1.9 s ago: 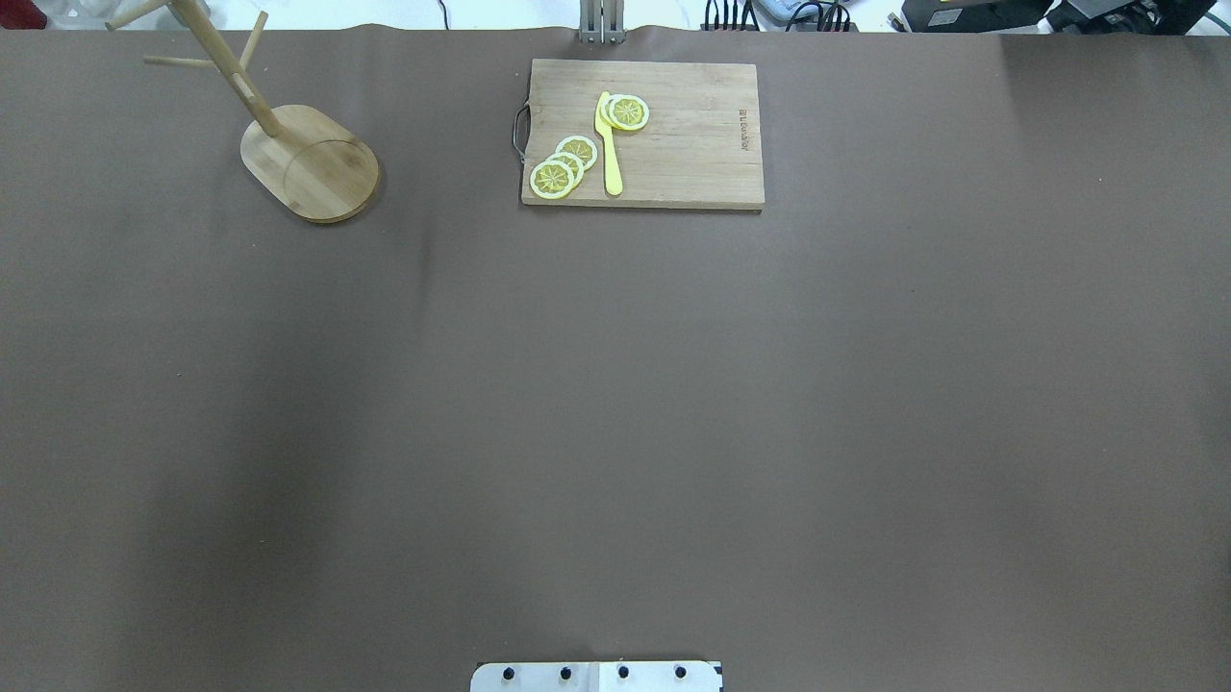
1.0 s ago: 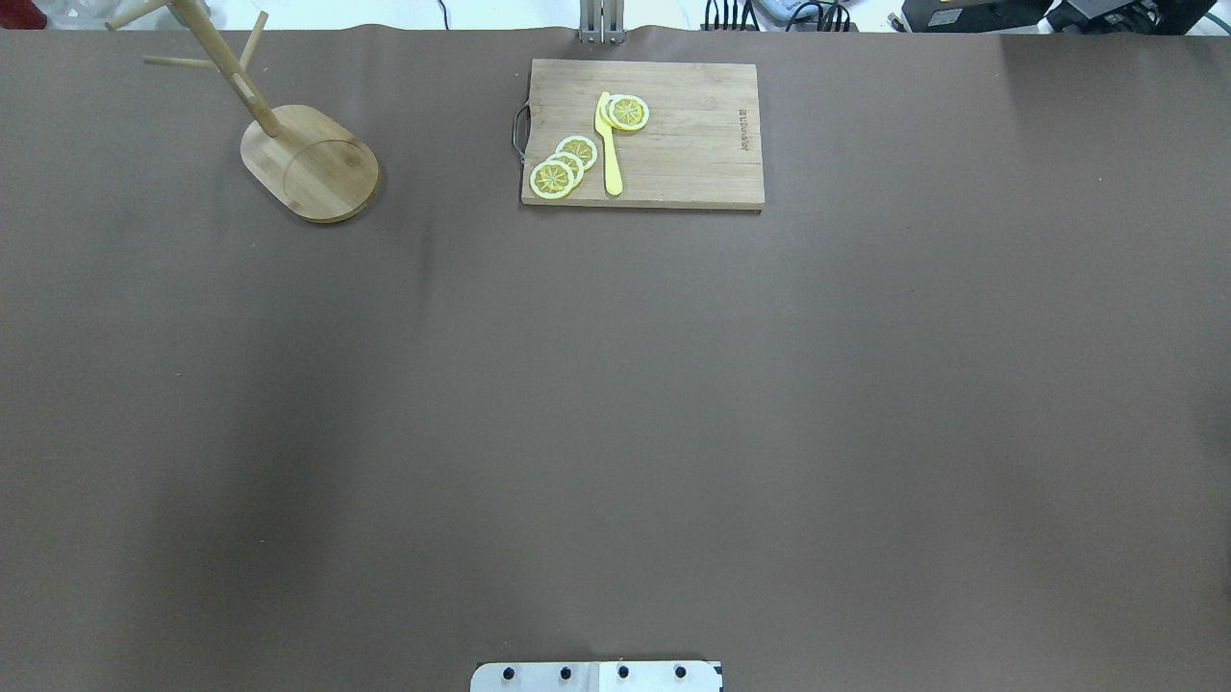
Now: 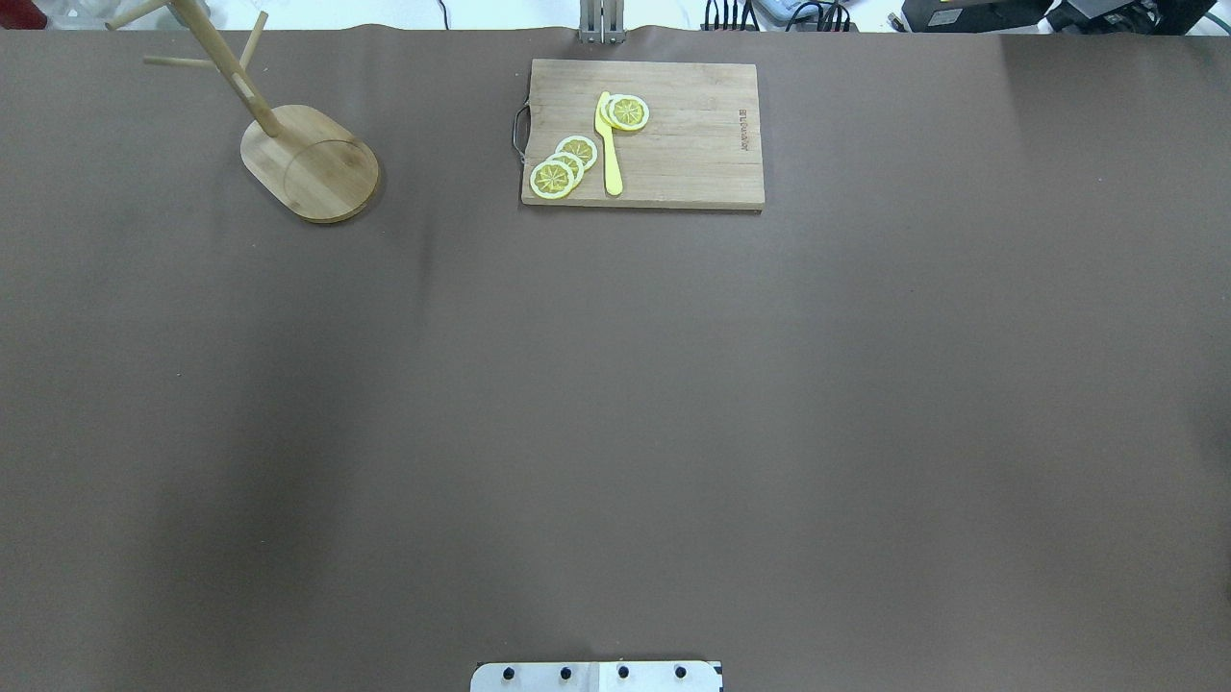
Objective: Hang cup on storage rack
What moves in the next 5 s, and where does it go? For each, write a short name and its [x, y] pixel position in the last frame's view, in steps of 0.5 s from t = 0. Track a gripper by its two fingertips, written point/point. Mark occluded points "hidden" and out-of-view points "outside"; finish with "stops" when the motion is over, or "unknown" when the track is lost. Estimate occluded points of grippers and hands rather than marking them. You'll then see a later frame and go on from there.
blue cup with yellow interior: hidden hidden hidden hidden [1227, 567] [1223, 517] [1209, 393] [1177, 304] [1095, 247] [896, 247] [737, 285]
robot's right gripper: outside outside outside outside outside outside outside outside [1136, 241]/[1140, 242] [922, 237]/[926, 239] [759, 298]/[763, 299]

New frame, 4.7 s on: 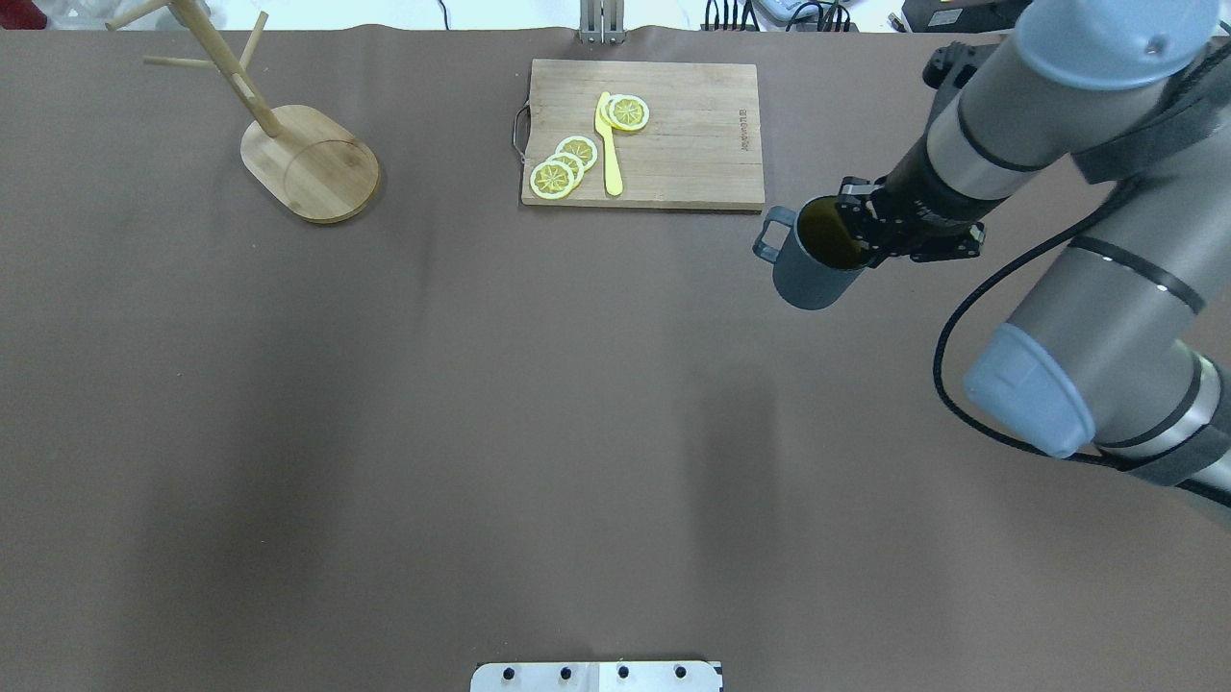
blue cup with yellow interior: [816, 252] [694, 304] [607, 327] [573, 333] stops
robot's left gripper: outside outside outside outside outside outside outside [24, 146]/[65, 190] [201, 158]/[244, 212] [317, 181]/[361, 240] [387, 208]/[429, 264]
robot's right gripper: [860, 258]/[864, 259] [714, 312]/[718, 314] [627, 336]/[630, 338] [595, 345]/[598, 347] [588, 340]/[612, 358] [587, 296]/[652, 338] [712, 243]/[788, 279] [854, 191]/[937, 212] [1047, 177]/[1135, 177] outside outside

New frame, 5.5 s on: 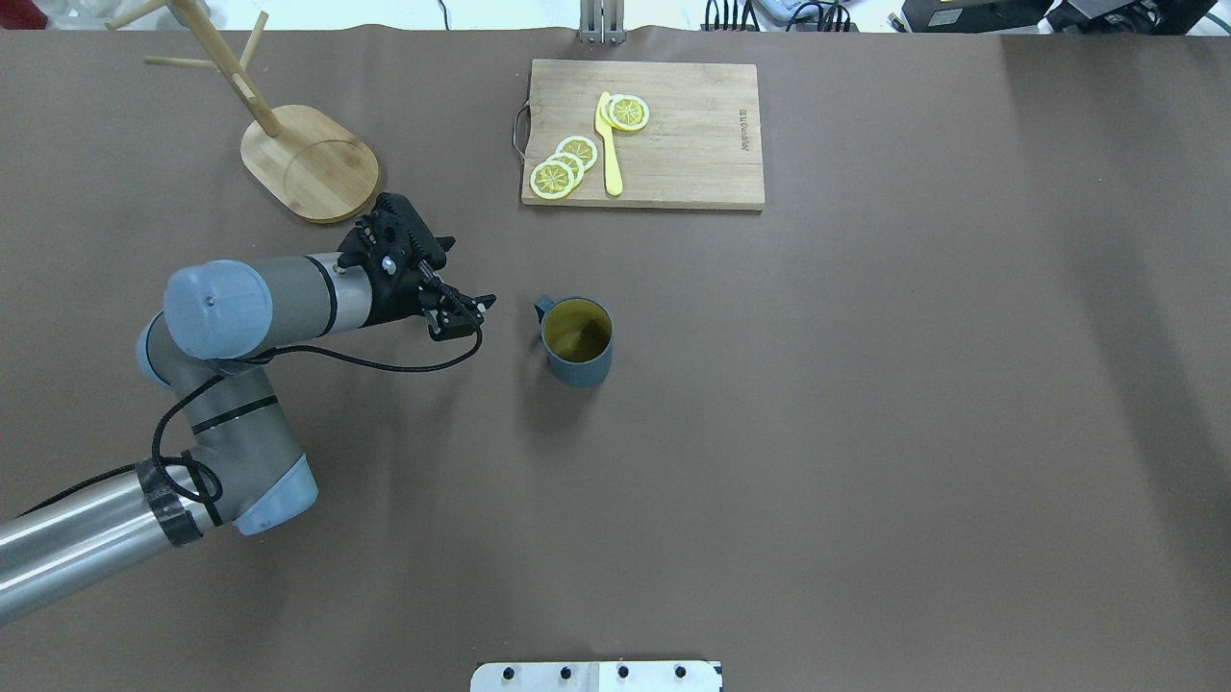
robot's left gripper: [451, 244]/[488, 296] [480, 287]/[518, 336] [497, 292]/[533, 340] [499, 289]/[533, 336] [505, 296]/[533, 334] [519, 297]/[542, 328] [524, 302]/[546, 330] [534, 305]/[550, 326] [539, 306]/[553, 323] stops

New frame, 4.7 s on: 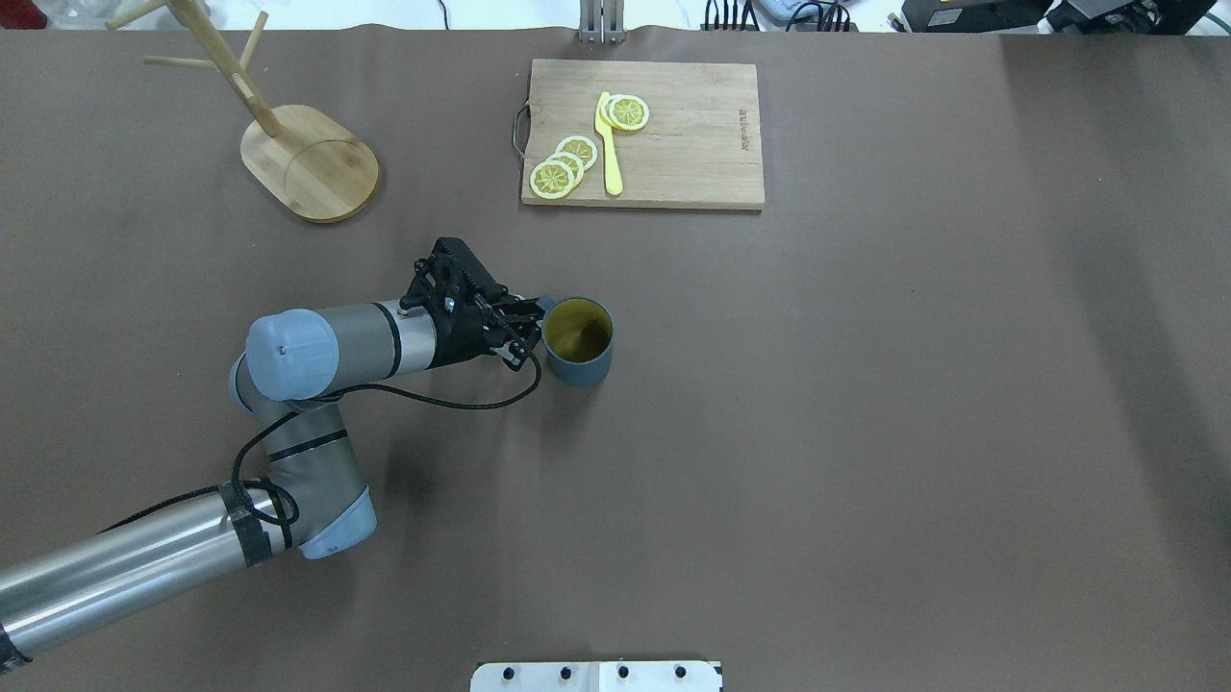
blue cup with yellow interior: [577, 340] [578, 339] [586, 328] [606, 294] [620, 263] [597, 200] [519, 98] [429, 26] hidden hidden hidden
robot's left gripper: [543, 305]/[553, 318] [549, 309]/[551, 312] [562, 300]/[564, 302] [578, 286]/[581, 287] [592, 280]/[594, 279] [592, 250]/[593, 247] [539, 146]/[538, 142] [470, 77]/[468, 73] [418, 21]/[416, 18] outside [372, 27]/[370, 23]

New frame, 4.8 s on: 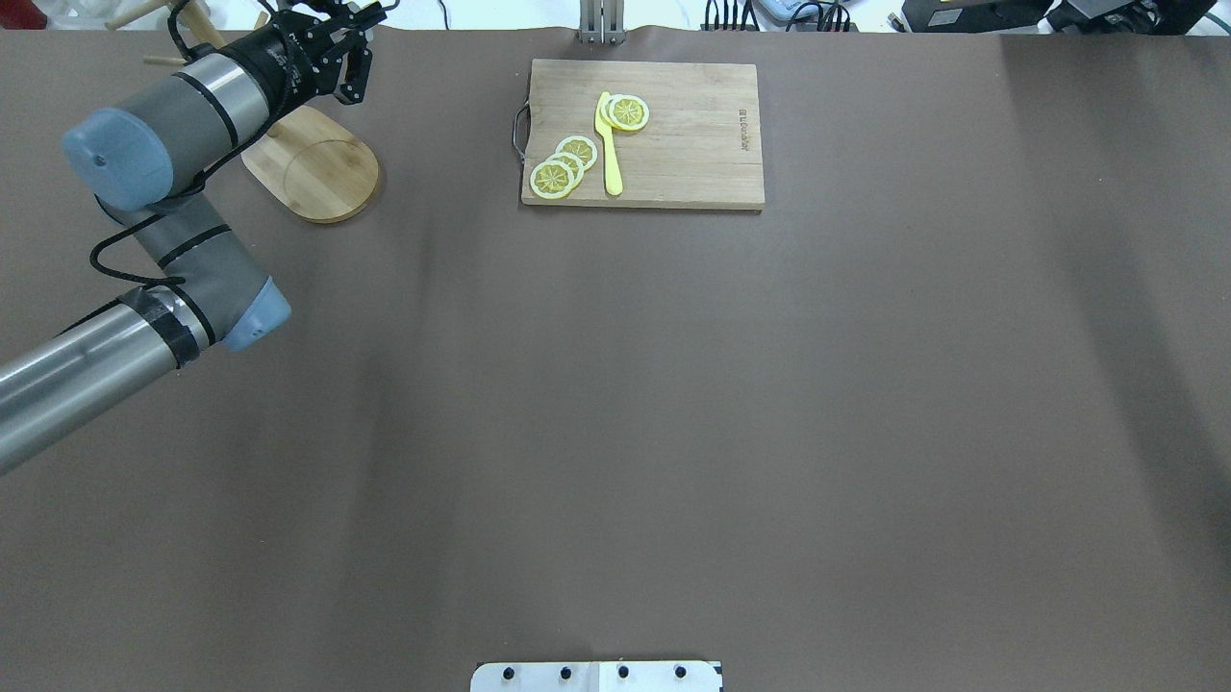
blue cup with yellow interior: hidden hidden [281, 2] [270, 2] [259, 3] [254, 4] [251, 5] stops
robot's left gripper: [379, 13]/[377, 10] [357, 40]/[354, 36] [335, 42]/[334, 38] [315, 36]/[313, 33] [303, 39]/[301, 35] [299, 44]/[297, 40] [298, 44]/[296, 41] [290, 52]/[289, 49] stops

